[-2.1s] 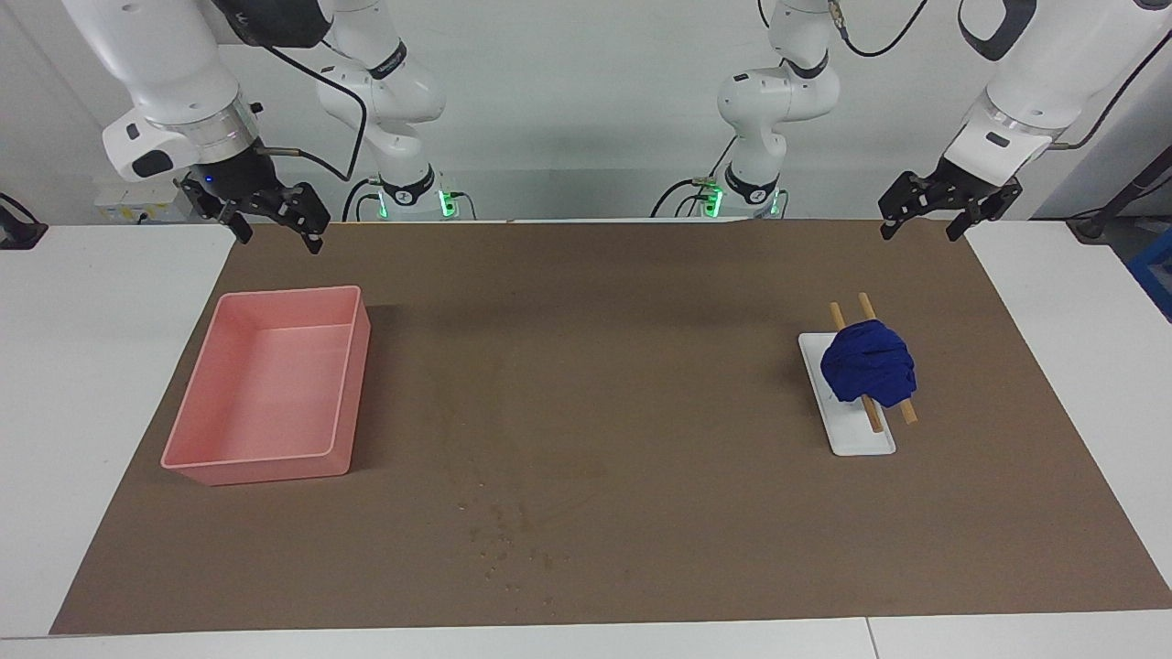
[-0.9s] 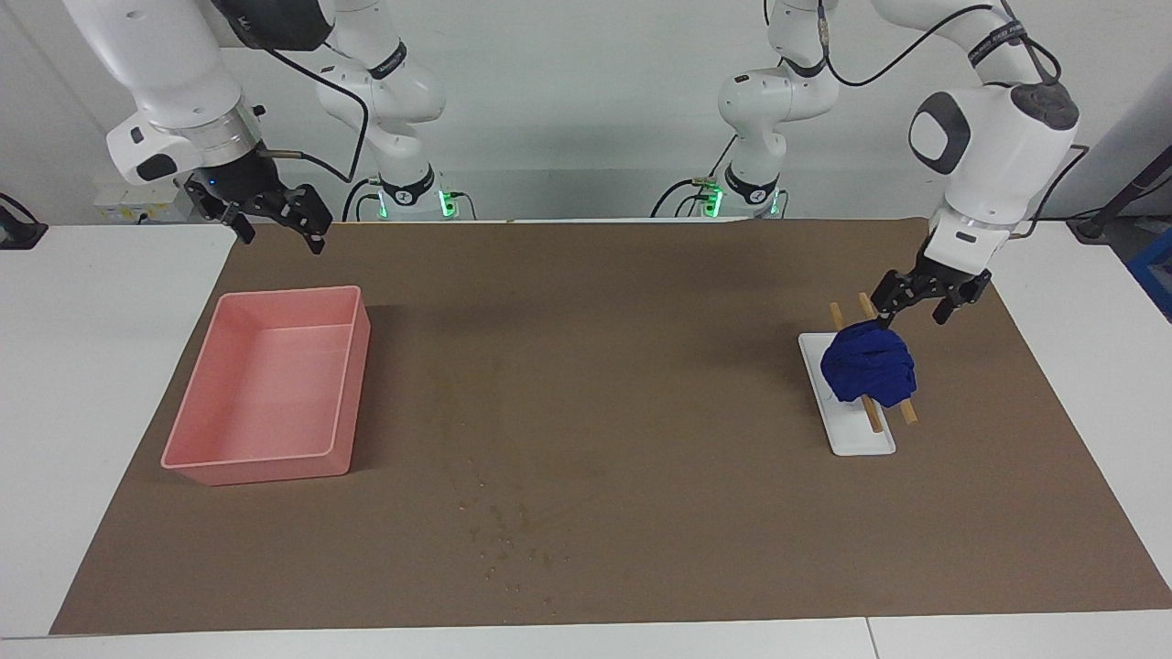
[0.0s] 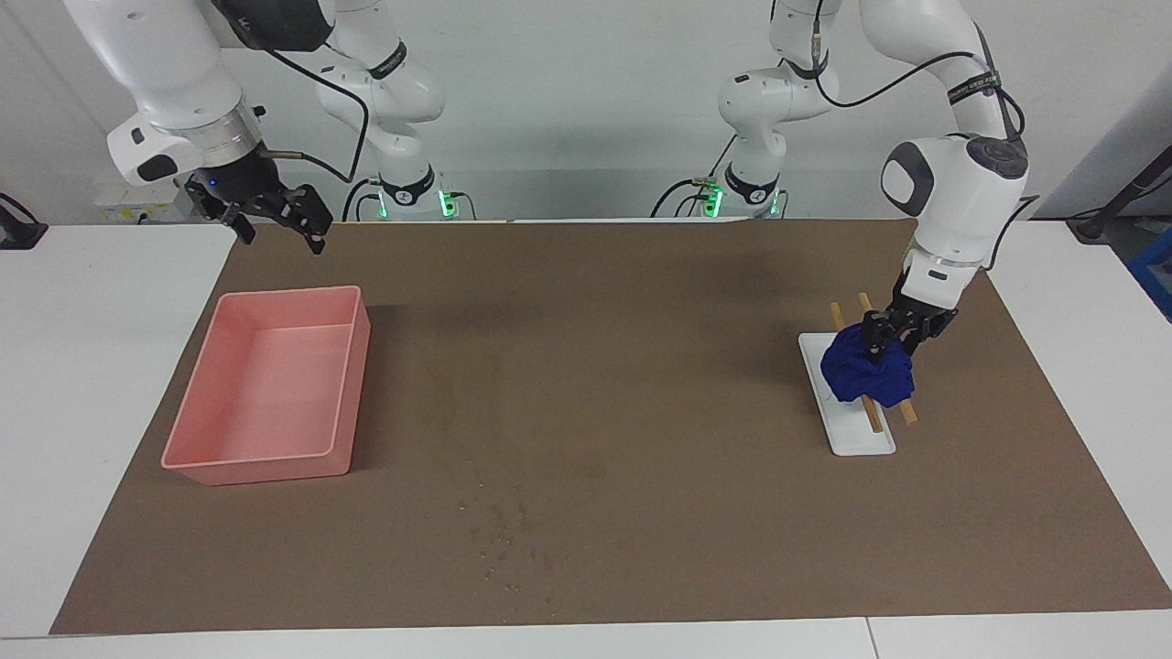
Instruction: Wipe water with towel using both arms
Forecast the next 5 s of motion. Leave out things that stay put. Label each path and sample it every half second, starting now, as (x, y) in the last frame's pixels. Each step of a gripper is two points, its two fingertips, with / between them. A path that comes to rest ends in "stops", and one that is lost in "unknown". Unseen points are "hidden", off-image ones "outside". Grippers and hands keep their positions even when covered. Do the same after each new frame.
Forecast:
blue towel: (868, 364) (869, 364) (862, 355) (794, 324) (675, 296) (620, 286) (596, 283) (587, 284) (586, 287) (561, 307) (500, 354)
robot's left gripper: (876, 361)/(905, 355) (883, 359)/(901, 356) (882, 336)/(890, 334) (811, 315)/(809, 308) (694, 288)/(691, 279) (638, 274)/(634, 265) (609, 269)/(604, 260) (594, 262)/(589, 255) (596, 265)/(590, 257) (661, 294)/(641, 267) (731, 305)/(748, 281)
robot's right gripper: (252, 238)/(317, 248) (253, 238)/(318, 248) (253, 238)/(318, 248) (257, 239)/(322, 248) (332, 237)/(383, 255) (473, 244)/(499, 272) (537, 264)/(561, 291) (570, 266)/(593, 288) (573, 279)/(583, 288) (553, 298)/(560, 304) (489, 348)/(498, 353)

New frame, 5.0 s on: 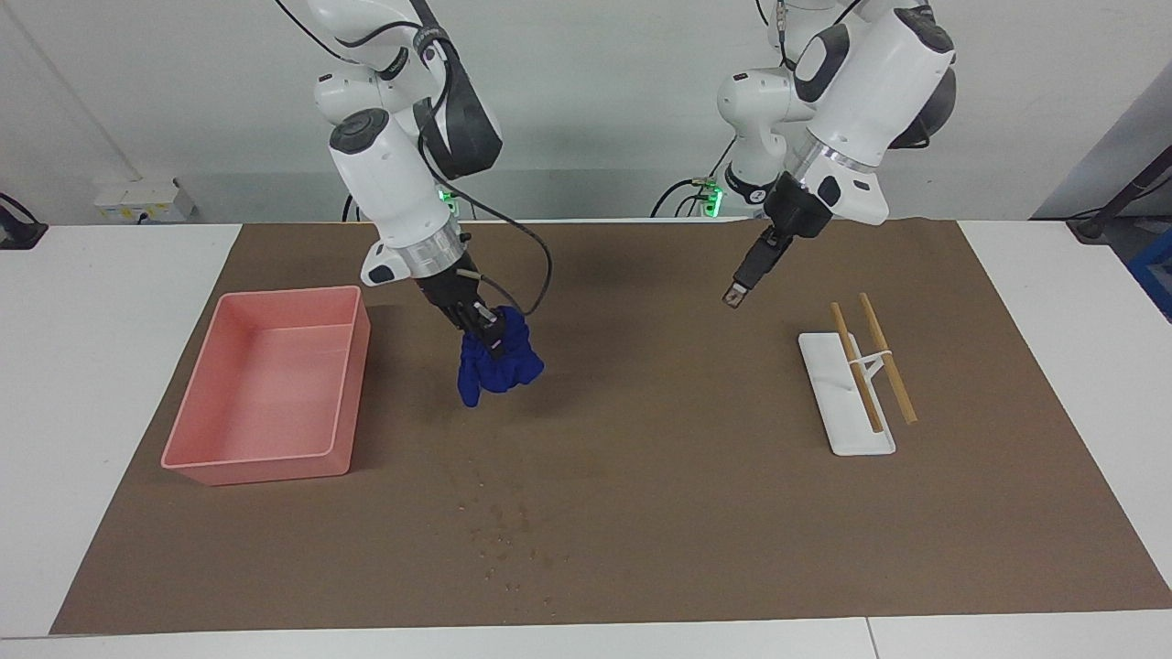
blue towel: (498, 355) (472, 425) (450, 411) (434, 375) (430, 339) (427, 300) (369, 305) (312, 319) (316, 337) (317, 353) (317, 353)
robot's left gripper: (733, 303)/(753, 280) (824, 250)/(884, 245) (851, 266)/(914, 266) (869, 274)/(932, 272) (870, 251)/(932, 251) stops
robot's right gripper: (489, 351)/(498, 356) (464, 419)/(473, 423) (441, 406)/(449, 410) (425, 366)/(433, 372) (422, 319)/(430, 325) (416, 287)/(424, 292) (339, 272)/(350, 276) (301, 311)/(312, 314) (308, 336)/(322, 340) (264, 328)/(306, 339) (246, 271)/(307, 279)

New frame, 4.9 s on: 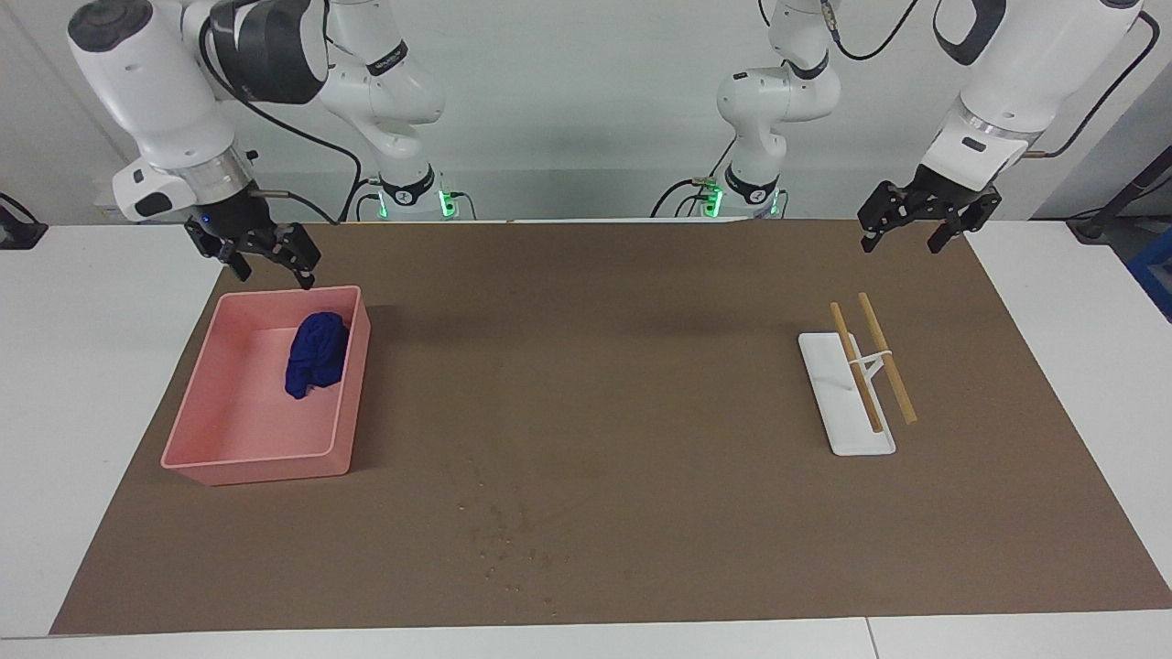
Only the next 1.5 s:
robot's right gripper: (248, 277)/(307, 286) (246, 223)/(313, 228) (280, 233)/(347, 240) (270, 235)/(337, 241)

